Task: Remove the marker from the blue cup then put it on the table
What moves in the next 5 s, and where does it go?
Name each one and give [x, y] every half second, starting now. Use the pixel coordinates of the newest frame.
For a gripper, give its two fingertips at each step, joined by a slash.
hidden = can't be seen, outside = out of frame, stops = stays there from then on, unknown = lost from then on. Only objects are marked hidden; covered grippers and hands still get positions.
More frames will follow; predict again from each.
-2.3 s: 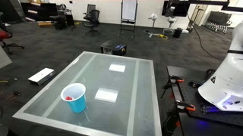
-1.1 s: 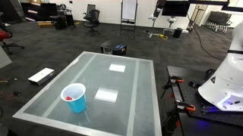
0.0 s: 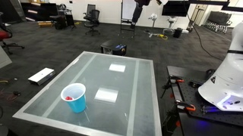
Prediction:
gripper: [133, 23]/[131, 28] [127, 25]/[127, 28] [122, 27]/[126, 28] [119, 30]/[128, 29] [118, 33]/[129, 30] [116, 33]/[127, 30] [109, 37]/[122, 35] [102, 41]/[117, 38] [95, 46]/[112, 46] [91, 51]/[110, 54] [89, 57]/[108, 61]

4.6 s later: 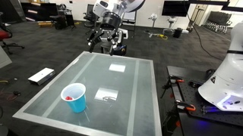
gripper: [90, 52]/[110, 55] [89, 57]/[108, 61] [89, 58]/[108, 61] [89, 67]/[110, 71] [83, 71]/[103, 75] [74, 70]/[94, 76] [71, 74]/[87, 79] [70, 78]/[85, 82] [70, 81]/[83, 84] [71, 83]/[82, 86] [72, 87]/[83, 89]

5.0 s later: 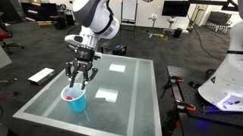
red marker: [74, 103] [74, 103] [74, 103] [74, 103] [74, 103] [74, 103] [72, 103] [68, 98] [62, 91] [59, 79] [66, 57]
gripper: [72, 87]/[83, 89] [70, 89]/[81, 91] [70, 91]/[79, 93] [69, 93]/[78, 94] [67, 95]/[76, 97] [67, 97]/[74, 98] [68, 98]/[72, 98] [63, 93]/[67, 94] [56, 86]/[60, 87] [53, 75]/[58, 76] [60, 50]/[64, 52]

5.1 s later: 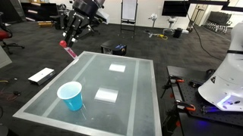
red marker: [69, 51] [88, 47] [98, 52] [102, 50] [106, 46] [105, 50] [108, 53] [110, 60] [110, 68] [108, 74] [107, 74]
gripper: [64, 45]/[68, 47] [85, 41]/[87, 43] [95, 48]/[97, 50] [95, 46]/[97, 48] [101, 42]/[102, 44] [101, 47]/[101, 49] [103, 50]/[104, 53] [104, 57]/[105, 60] [105, 65]/[106, 67] [105, 66]/[106, 71] [103, 61]/[105, 71]

